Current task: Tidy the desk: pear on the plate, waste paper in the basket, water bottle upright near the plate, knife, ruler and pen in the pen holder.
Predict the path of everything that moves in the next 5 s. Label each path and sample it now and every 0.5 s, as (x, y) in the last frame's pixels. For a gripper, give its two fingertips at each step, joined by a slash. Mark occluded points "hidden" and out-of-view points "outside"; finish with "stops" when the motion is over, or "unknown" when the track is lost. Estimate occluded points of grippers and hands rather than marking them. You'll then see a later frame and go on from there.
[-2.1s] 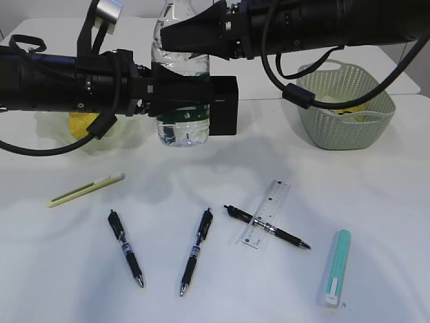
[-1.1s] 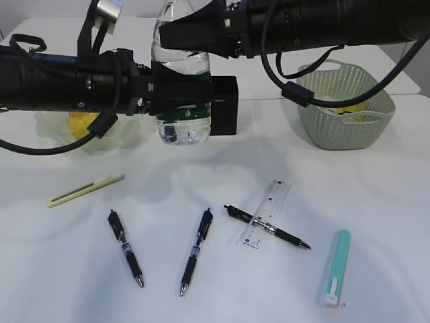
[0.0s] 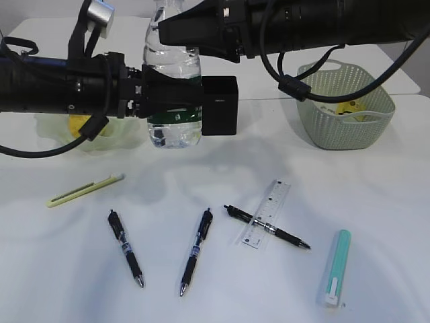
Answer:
clear water bottle with green label: (173, 76) (165, 74) (157, 72) (158, 72) (159, 71) (160, 71) (159, 71) (158, 72) (156, 73) (106, 60) (41, 48)
robot's left gripper: (193, 92)/(201, 91) (184, 88)/(192, 86) (180, 87)/(188, 83) (182, 86)/(189, 82) (185, 85)/(191, 81) (186, 84)/(191, 80) (186, 84)/(191, 80) (186, 84)/(191, 80) (178, 88)/(187, 87) (127, 64)/(144, 67) (35, 44)/(61, 45)
robot's right gripper: (170, 32)/(186, 43) (176, 30)/(191, 42) (248, 11)/(259, 26) (285, 48)/(302, 45) (327, 56)/(354, 57) (403, 62)/outside outside outside outside stops

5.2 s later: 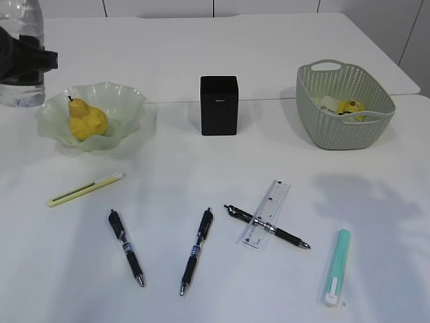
clear water bottle with green label: (20, 44) (12, 69) (5, 70) (1, 70) (2, 82) (12, 105) (19, 118) (26, 124) (35, 140) (38, 148) (37, 148)
robot's left gripper: (20, 53)/(47, 54) (6, 82)/(34, 83) outside/(26, 81) outside/(21, 80) outside/(19, 84) (4, 114)/(31, 111) (17, 124)/(43, 122) (29, 126)/(54, 125) (39, 151)/(62, 149) (41, 157)/(65, 156) (42, 158)/(66, 156)

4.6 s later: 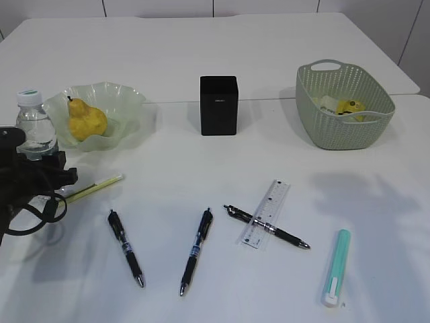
clear water bottle with green label: (38, 148) (36, 149) (29, 149) (25, 150) (25, 150) (32, 149) (37, 148) stops
robot's left gripper: (41, 157)/(65, 156) (42, 158)/(65, 157) (26, 159)/(50, 156) (24, 160)/(48, 156) (27, 158)/(50, 156) (34, 157)/(57, 156) (39, 155)/(62, 155) (37, 151)/(61, 151) (37, 151)/(61, 151) (37, 151)/(61, 151) (38, 154)/(62, 155)

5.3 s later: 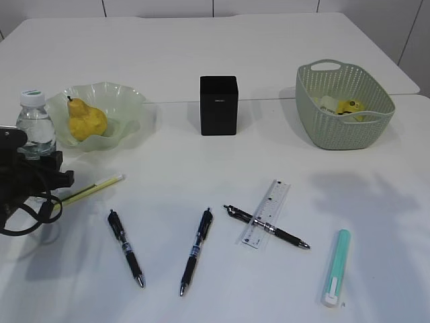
clear water bottle with green label: (38, 147) (38, 147) (38, 147) (38, 147) (37, 148) (33, 151) (30, 154) stops
robot's left gripper: (38, 154)/(62, 155) (37, 154)/(62, 155) (36, 154)/(63, 155) (36, 154)/(63, 155) (35, 154)/(62, 155) (27, 151)/(62, 151) (23, 156)/(58, 156) (14, 141)/(50, 141) (5, 126)/(43, 125) outside/(32, 99) outside/(18, 76)

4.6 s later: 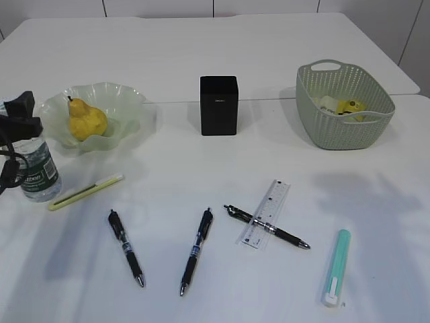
robot's left gripper: outside/(30, 95) outside/(18, 76) outside/(13, 72) outside/(9, 88) outside outside outside outside outside outside outside
robot's right gripper: outside outside outside outside outside (426, 149)/outside (421, 159)/outside (421, 185)/outside (412, 224)/outside (399, 224)/outside (394, 233)/outside

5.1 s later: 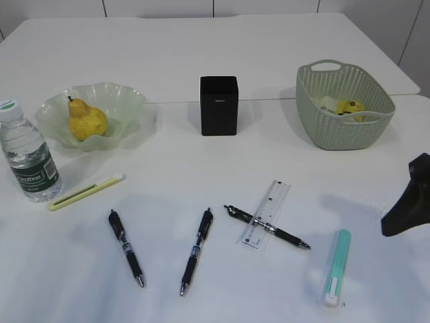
robot's right gripper: (389, 231)/outside (372, 219)/(414, 245) (354, 238)/(397, 262) (358, 234)/(401, 259) (350, 229)/(391, 253) (321, 188)/(353, 223) (332, 194)/(367, 222) (341, 229)/(380, 254) (342, 232)/(381, 257) (336, 217)/(373, 244) (336, 199)/(373, 223)

